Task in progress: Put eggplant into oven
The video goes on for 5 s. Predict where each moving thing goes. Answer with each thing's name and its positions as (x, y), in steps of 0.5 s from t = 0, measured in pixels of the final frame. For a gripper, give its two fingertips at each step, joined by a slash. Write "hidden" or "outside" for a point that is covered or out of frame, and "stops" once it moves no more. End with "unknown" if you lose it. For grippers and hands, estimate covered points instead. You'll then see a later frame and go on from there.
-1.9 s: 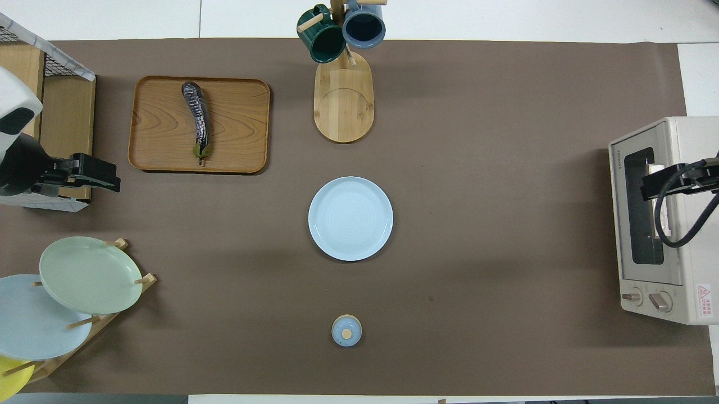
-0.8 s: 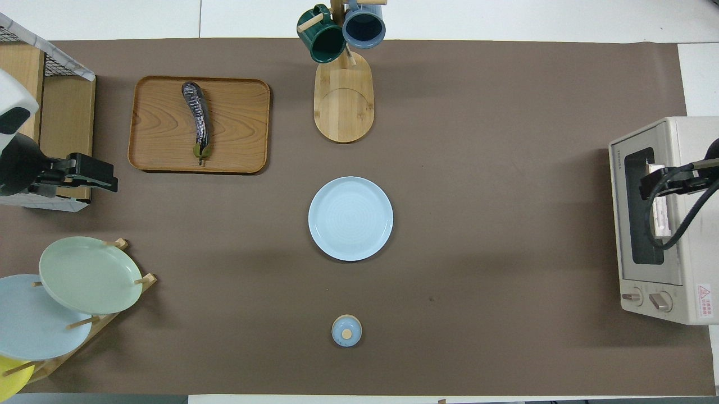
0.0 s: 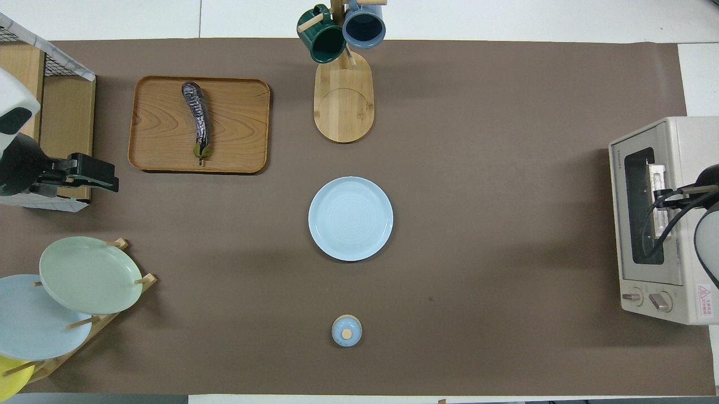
purple eggplant: (198, 121) (198, 121) (198, 121) (198, 121) (198, 121) (198, 121) (198, 121) (198, 121) (199, 121) (197, 121) (262, 143)
oven door with glass window: (645, 204) (645, 204) (623, 206) (602, 207) (589, 209) (582, 211) stops
robot's left gripper: (111, 183)/(53, 188) (110, 182)/(52, 188) (112, 181)/(54, 187) (112, 181)/(54, 187) (119, 165)/(63, 172) (176, 133)/(134, 138) (196, 119)/(158, 124) (216, 112)/(178, 115) (215, 123)/(182, 124) (205, 122)/(194, 122) (261, 137)/(248, 140)
robot's right gripper: (663, 204)/(662, 204) (660, 212)/(660, 212) (634, 213)/(634, 213) (568, 215)/(568, 215) (550, 214)/(549, 214) (530, 214)/(530, 214) (503, 211)/(500, 212) (516, 207)/(496, 208) (538, 203)/(508, 206) (599, 208)/(563, 209) (609, 205)/(566, 205)

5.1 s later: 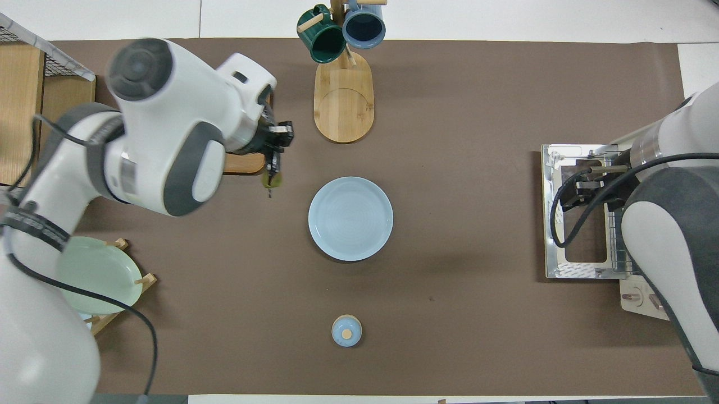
purple eggplant: (271, 146) (322, 192) (353, 221) (347, 220) (345, 220) (345, 220) hidden (345, 220) (346, 219) (381, 196) (464, 185)
light blue plate: (351, 219) (351, 219) (351, 219) (351, 219) (351, 219) (351, 219) (351, 219) (351, 219) (351, 217) (380, 196) (463, 184)
robot's left gripper: (285, 147)/(273, 149) (351, 202)/(339, 204) (364, 214)/(345, 217) (334, 175)/(290, 182) (283, 145)/(237, 155) (254, 134)/(207, 145) (245, 131)/(197, 143) (166, 146)/(112, 155) (123, 169)/(64, 176) stops
robot's right gripper: (609, 205)/(566, 205) (617, 201)/(561, 203) (623, 199)/(567, 202) (622, 198)/(566, 202) (547, 184)/(494, 194) (398, 206)/(350, 215) (339, 205)/(297, 216) (327, 207)/(298, 215) (314, 220)/(309, 221) (341, 198)/(340, 198) (414, 186)/(413, 186)

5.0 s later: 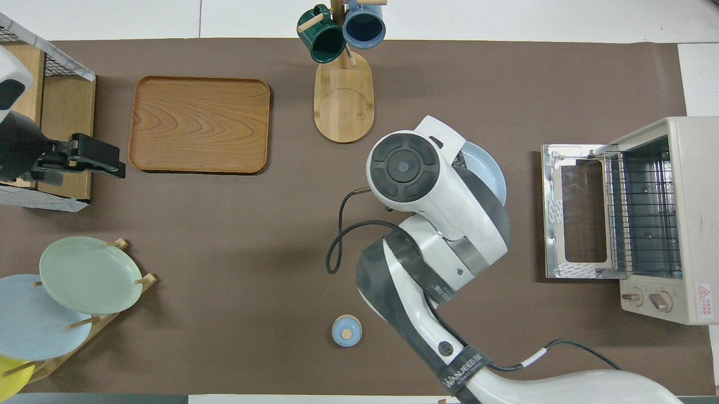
purple eggplant: (464, 185) hidden hidden (641, 203) (638, 205) (635, 205) hidden (644, 208) (644, 208) (644, 208) hidden
light blue plate: (463, 184) hidden (627, 190) (636, 200) (638, 206) (635, 205) hidden (643, 206) (643, 206) (643, 206) hidden
oven door with glass window: (582, 211) (582, 211) (582, 211) (582, 211) (582, 211) (582, 211) (582, 211) (582, 211) (582, 211) (583, 210) (606, 204)
robot's left gripper: (118, 169)/(59, 177) (118, 169)/(59, 177) (107, 170)/(46, 178) (96, 176)/(34, 184) (92, 186)/(28, 194) (103, 190)/(41, 198) stops
robot's right gripper: (414, 186)/(413, 186) (495, 192)/(493, 192) (574, 191)/(572, 191) (609, 215)/(608, 215) (602, 224)/(599, 225) (622, 222)/(601, 230) (582, 203)/(555, 214) (521, 205)/(517, 206) (526, 215)/(525, 215) (539, 212)/(539, 212) (581, 198)/(580, 198)

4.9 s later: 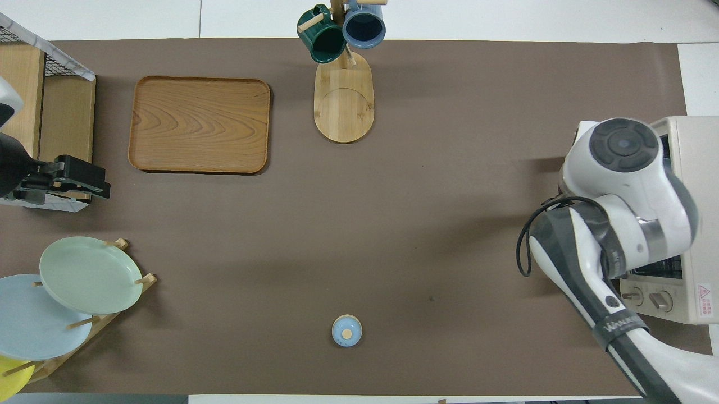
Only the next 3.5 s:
oven door with glass window: (601, 204) (642, 204) stops
robot's right gripper: (571, 199)/(570, 199) (653, 198)/(652, 198) (671, 188)/(640, 199) (665, 178)/(607, 191) (668, 181)/(610, 192) (678, 181)/(617, 188) (698, 186)/(636, 190) (697, 186)/(634, 191)

